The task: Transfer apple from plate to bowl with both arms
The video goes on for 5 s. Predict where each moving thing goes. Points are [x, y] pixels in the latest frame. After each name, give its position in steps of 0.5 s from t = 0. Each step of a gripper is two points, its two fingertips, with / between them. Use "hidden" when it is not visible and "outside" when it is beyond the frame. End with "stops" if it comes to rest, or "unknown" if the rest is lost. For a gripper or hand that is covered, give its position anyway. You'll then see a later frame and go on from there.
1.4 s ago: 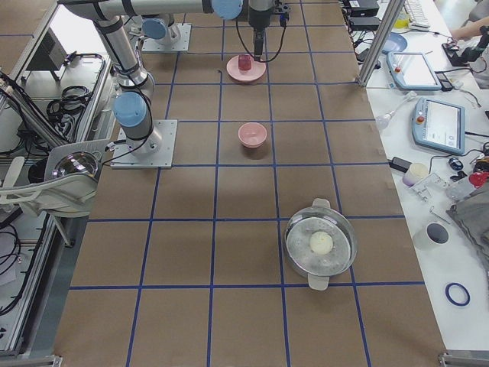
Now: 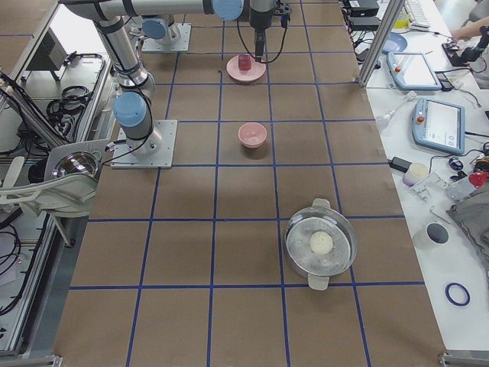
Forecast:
red apple: [244, 62] [244, 62] [244, 62] [244, 62] [244, 62] hidden hidden [244, 62] [246, 61] [249, 56] [257, 35]
left gripper: outside outside outside outside outside outside [248, 57]/[248, 47] [246, 66]/[246, 57] [247, 67]/[247, 58] [251, 62]/[250, 54] [258, 41]/[258, 34]
right gripper: [259, 62]/[259, 55] [260, 63]/[260, 56] [260, 64]/[260, 57] [261, 68]/[261, 61] [262, 84]/[263, 77] [265, 111]/[266, 104] [267, 139]/[270, 132] [259, 147]/[262, 140] [254, 149]/[258, 143] [251, 148]/[255, 144] [255, 140]/[260, 138]

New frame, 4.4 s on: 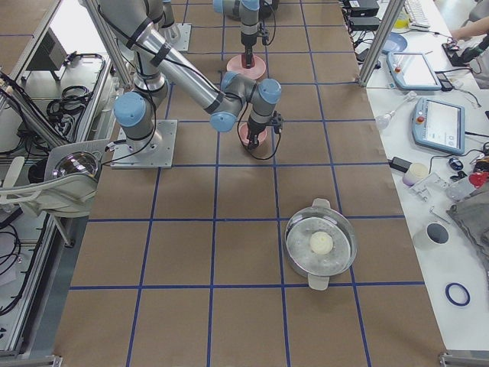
red apple: [248, 60] [256, 37] [257, 33] [256, 34] hidden hidden hidden [252, 92] stops
pink bowl: [252, 135] [254, 129] [255, 112] [251, 96] stops
left gripper: [249, 67]/[248, 59] [257, 44]/[257, 36] [259, 40]/[258, 32] [258, 41]/[258, 33] [257, 48]/[256, 41] [255, 62]/[254, 54] [253, 81]/[252, 74] [252, 92]/[252, 84] outside outside outside
right gripper: [251, 149]/[254, 145] [255, 142]/[259, 140] [256, 127]/[260, 125] [250, 108]/[254, 106] [254, 105]/[258, 101] [261, 115]/[265, 108] [264, 130]/[267, 123] [264, 133]/[267, 126] [267, 124]/[269, 117] [272, 106]/[274, 99] [274, 83]/[275, 75]

